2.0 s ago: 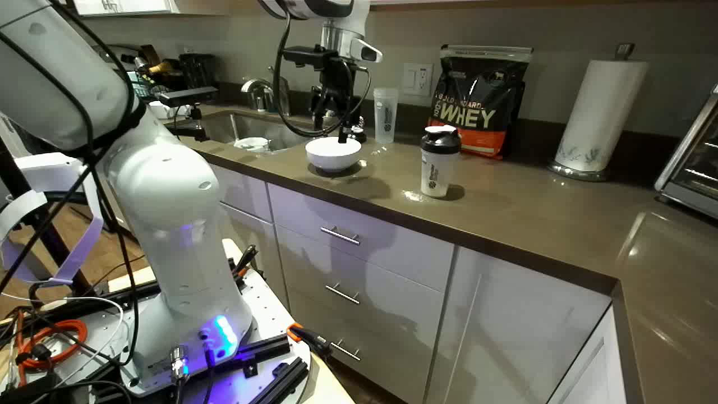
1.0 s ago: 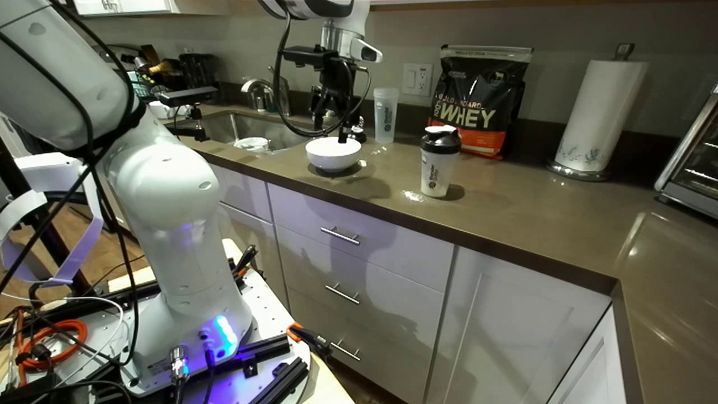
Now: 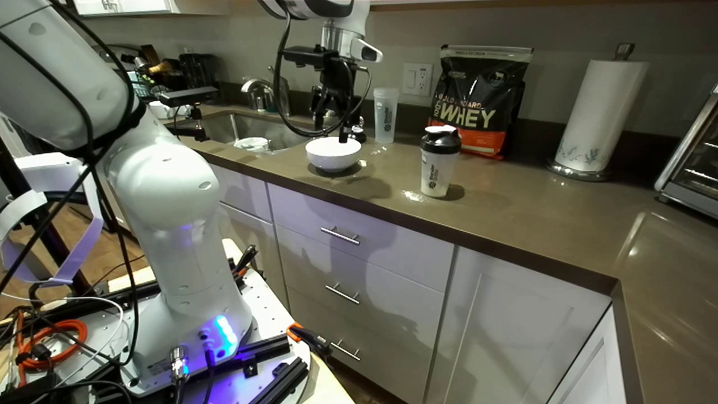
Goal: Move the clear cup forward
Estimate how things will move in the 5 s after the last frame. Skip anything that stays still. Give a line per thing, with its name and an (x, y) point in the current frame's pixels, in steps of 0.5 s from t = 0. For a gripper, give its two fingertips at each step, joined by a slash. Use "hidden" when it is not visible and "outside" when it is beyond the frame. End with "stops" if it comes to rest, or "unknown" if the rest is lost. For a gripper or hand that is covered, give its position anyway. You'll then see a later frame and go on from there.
gripper: (342, 143)/(319, 134) (362, 137)/(340, 128) (378, 129)/(358, 117) (384, 123)/(367, 109) (387, 116)/(370, 102) (390, 110)/(373, 97) (391, 106)/(375, 92) (394, 103)/(377, 90) (394, 102)/(378, 89) (398, 98)/(381, 84) (399, 104)/(383, 90)

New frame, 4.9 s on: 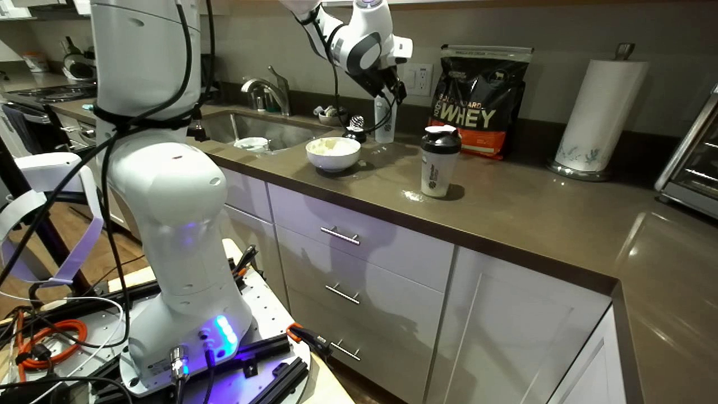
gripper: (399, 103)/(383, 89) (400, 103)/(384, 90) (400, 106)/(384, 93) (399, 107)/(387, 97) (398, 103)/(393, 99) (401, 104)/(400, 103) (403, 108)/(401, 107) (398, 102)/(396, 100) (388, 99)/(386, 97) (389, 101)/(387, 100) (399, 110)/(397, 110)

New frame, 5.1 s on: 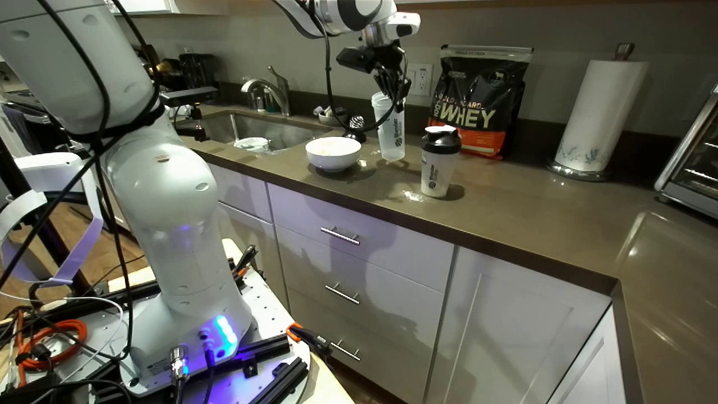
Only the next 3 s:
clear plastic cup: (389, 126) (399, 133) (406, 135) (412, 137) (417, 140) stops
gripper: (400, 111)/(398, 110) (409, 116)/(408, 115) (418, 117)/(416, 116) (426, 122)/(424, 121) (429, 123)/(426, 122) (431, 121)/(420, 117) (424, 103)/(404, 99)

